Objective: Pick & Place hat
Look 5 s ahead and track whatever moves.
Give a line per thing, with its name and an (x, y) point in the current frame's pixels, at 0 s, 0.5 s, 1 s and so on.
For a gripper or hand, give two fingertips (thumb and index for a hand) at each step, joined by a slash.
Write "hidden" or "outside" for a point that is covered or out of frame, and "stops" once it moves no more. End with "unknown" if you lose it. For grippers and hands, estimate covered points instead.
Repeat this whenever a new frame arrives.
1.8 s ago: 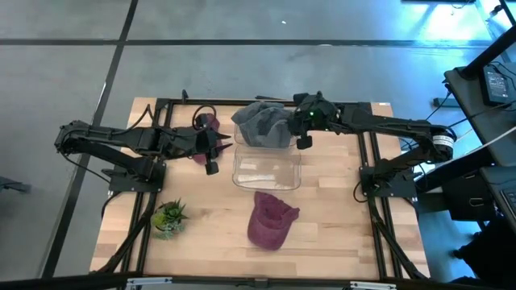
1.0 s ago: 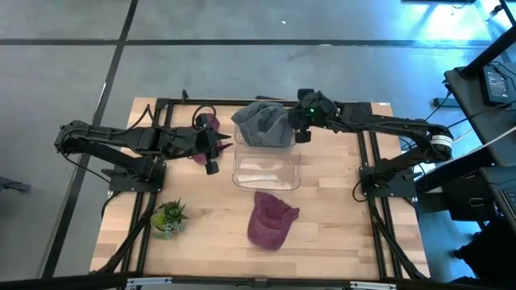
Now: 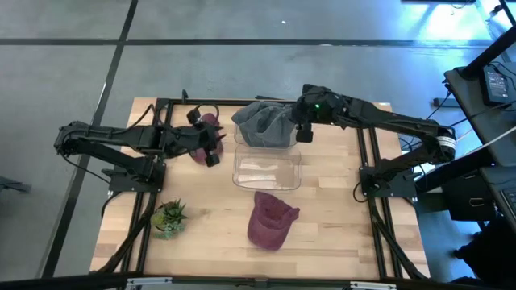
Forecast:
maroon cap: (204, 139) (204, 139) (204, 139) (205, 142) (209, 154) (214, 164) (217, 165) (216, 158) (221, 145) (240, 144) (249, 146)
robot's left gripper: (224, 129)/(226, 135) (210, 121)/(213, 126) (191, 120)/(200, 126) (191, 132)/(198, 139) (203, 150)/(207, 157) (212, 163)/(214, 168) (215, 168)/(215, 168) (211, 156)/(211, 156) (216, 144)/(216, 144) (234, 146)/(234, 146) (248, 155)/(248, 155)
robot's right gripper: (289, 119)/(290, 107) (294, 137)/(296, 126) (291, 136)/(294, 125) (291, 136)/(294, 125) (291, 136)/(294, 125) (292, 137)/(294, 125) (292, 137)/(294, 126) (289, 134)/(292, 123) (279, 137)/(281, 126) (264, 130)/(264, 118) (264, 137)/(265, 127)

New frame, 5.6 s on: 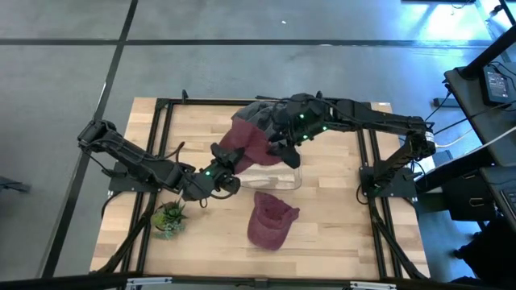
maroon cap: (248, 145) (248, 144) (251, 143) (262, 144) (259, 172) (258, 166) stops
robot's left gripper: (244, 150)/(244, 150) (243, 149)/(243, 149) (245, 151)/(245, 152) (242, 150)/(243, 155) (227, 140)/(229, 148) (228, 136)/(231, 144) (228, 138)/(230, 146) (226, 140)/(228, 147) (226, 140)/(228, 147) (226, 140)/(228, 148) (228, 145)/(229, 153)
robot's right gripper: (267, 154)/(267, 143) (269, 152)/(270, 142) (270, 137)/(270, 137) (269, 139)/(269, 139) (270, 157)/(270, 157) (270, 152)/(270, 151) (266, 154)/(266, 154) (263, 159)/(263, 158) (265, 151)/(264, 145) (266, 149)/(265, 137) (279, 185)/(282, 173)

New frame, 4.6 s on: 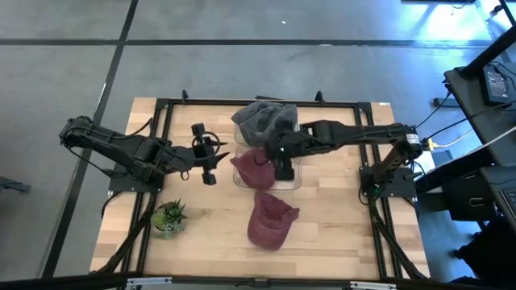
maroon cap: (271, 221) (271, 221) (271, 221) (269, 222) (269, 222) (271, 220) (273, 226) (268, 200) (265, 175) (267, 168) (270, 168)
robot's right gripper: (270, 157)/(269, 145) (283, 189)/(286, 178) (282, 204)/(289, 197) (285, 206)/(291, 198) (281, 209)/(287, 202) (288, 206)/(288, 206) (285, 211)/(285, 211) (283, 194)/(283, 194) (280, 165)/(280, 165) (286, 156)/(286, 156) (284, 157)/(284, 157)

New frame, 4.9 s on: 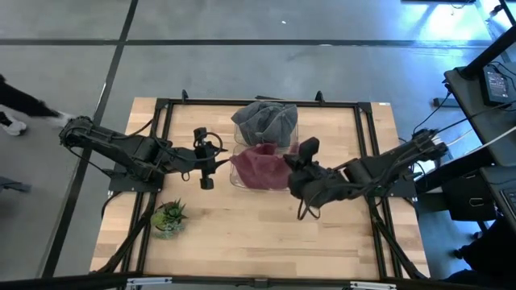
human hand: outside (15, 63)/(24, 64) (22, 140)/(32, 139) (27, 186)/(37, 184) outside outside outside (83, 233)/(101, 218) (55, 253)/(67, 247) outside outside
robot's left gripper: (228, 151)/(229, 159) (228, 151)/(229, 159) (227, 148)/(228, 156) (227, 148)/(228, 156) (227, 148)/(228, 156) (227, 149)/(229, 156) (226, 150)/(227, 157) (209, 154)/(209, 161) (204, 157)/(204, 163) (202, 159)/(202, 166) (202, 160)/(202, 167)
robot's right gripper: (285, 156)/(285, 156) (281, 157)/(281, 157) (276, 152)/(276, 152) (280, 160)/(280, 160) (283, 156)/(283, 153) (280, 165)/(280, 157) (285, 164)/(286, 155) (311, 176)/(312, 166) (318, 178)/(317, 169) (323, 176)/(322, 168) (328, 177)/(326, 168)

